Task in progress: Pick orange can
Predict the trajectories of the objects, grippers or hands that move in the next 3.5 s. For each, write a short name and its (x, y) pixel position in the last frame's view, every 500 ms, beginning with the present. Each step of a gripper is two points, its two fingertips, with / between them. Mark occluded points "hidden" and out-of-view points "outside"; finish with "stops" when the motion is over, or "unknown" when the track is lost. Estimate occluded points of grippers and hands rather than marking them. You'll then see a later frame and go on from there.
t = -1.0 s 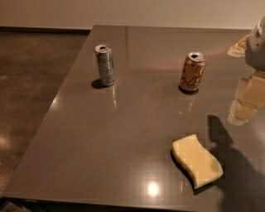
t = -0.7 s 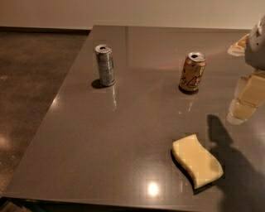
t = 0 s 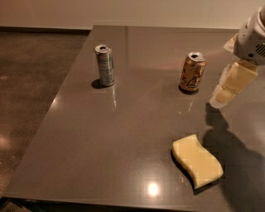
orange can: (193, 72) (193, 72) (193, 72) (193, 72) (193, 72) (191, 69) (190, 67) (189, 65)
robot gripper: (215, 105)/(225, 47) (201, 93)/(219, 46) (189, 85)/(212, 45) (185, 82)/(207, 47) (184, 80)/(204, 50) (185, 75)/(201, 52) (187, 70)/(197, 53) (188, 66)/(195, 55)

